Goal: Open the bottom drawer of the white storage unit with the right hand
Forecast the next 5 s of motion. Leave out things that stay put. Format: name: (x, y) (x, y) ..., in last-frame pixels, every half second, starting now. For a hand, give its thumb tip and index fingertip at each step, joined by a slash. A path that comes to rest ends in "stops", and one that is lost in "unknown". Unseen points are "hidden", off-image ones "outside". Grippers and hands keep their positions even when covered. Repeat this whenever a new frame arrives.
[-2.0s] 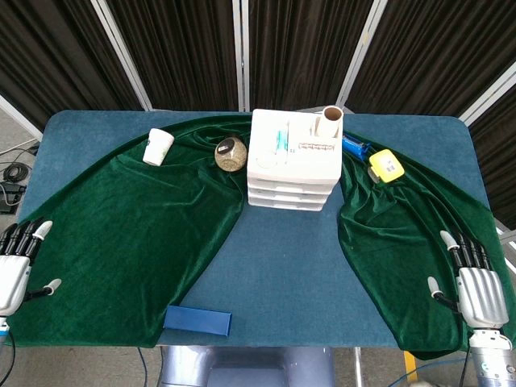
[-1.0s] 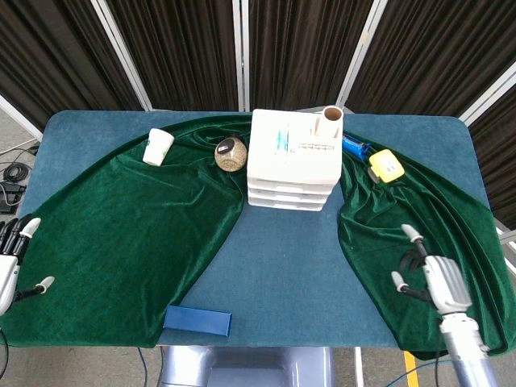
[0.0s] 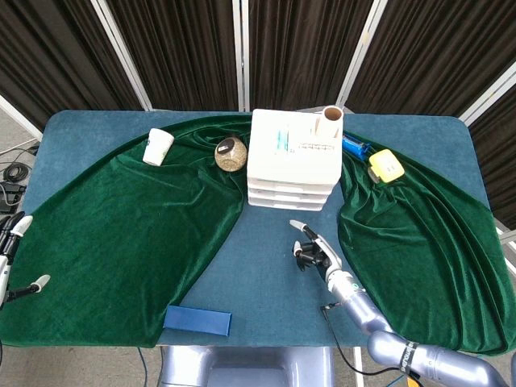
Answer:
right robot hand: (297, 242)/(290, 222) (287, 233)/(283, 214) (282, 224)/(278, 207) (281, 221)/(277, 205) (279, 218)/(273, 206) (279, 224)/(272, 210) (283, 230)/(272, 217) (287, 230)/(277, 216) (287, 237)/(278, 219) (278, 239)/(274, 218) (274, 233)/(272, 214)

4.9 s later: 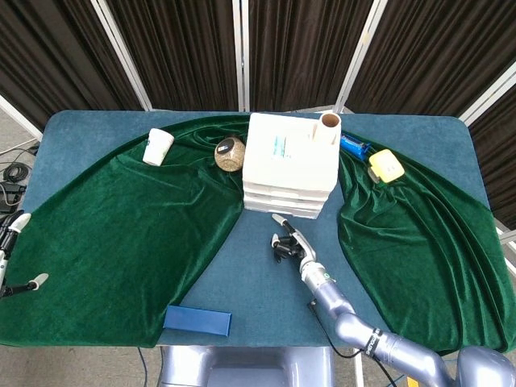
white storage unit: (290, 165) (290, 165) (288, 165) (286, 170) (288, 172) (294, 173) (298, 176) stops
clear plastic drawer with markers: (284, 189) (283, 189) (282, 189) (281, 194) (282, 197) (288, 199) (291, 201) stops
left robot hand: (48, 274)/(30, 214) (48, 274)/(31, 213) (48, 274)/(31, 214) (48, 275)/(32, 214) (49, 275)/(33, 215) (49, 276)/(33, 216) (48, 277)/(32, 216) (49, 278)/(33, 216) (49, 278)/(34, 217) (51, 280)/(36, 219) (53, 281)/(39, 220)
right robot hand: (275, 235)/(272, 214) (273, 228)/(272, 211) (272, 224)/(268, 209) (271, 231)/(266, 215) (274, 237)/(269, 219) (281, 242)/(280, 222) (285, 246)/(287, 224) (288, 246)/(289, 224) (298, 244)/(297, 224) (314, 241)/(318, 218) (338, 241)/(345, 213)

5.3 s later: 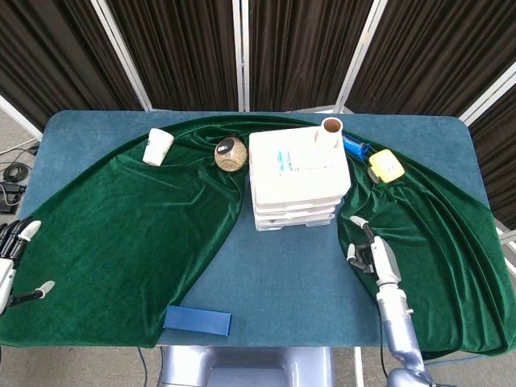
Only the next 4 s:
clear plastic drawer with markers: (292, 202) (292, 202) (292, 202) (292, 202) (292, 203) (294, 212) (297, 225) (300, 233) (300, 233)
right robot hand: (352, 245)/(351, 218) (347, 243)/(342, 218) (334, 240)/(331, 217) (325, 239)/(327, 217) (319, 239)/(321, 219) (319, 243)/(316, 228) (325, 251)/(317, 241) (334, 257)/(327, 239) (336, 256)/(331, 227)

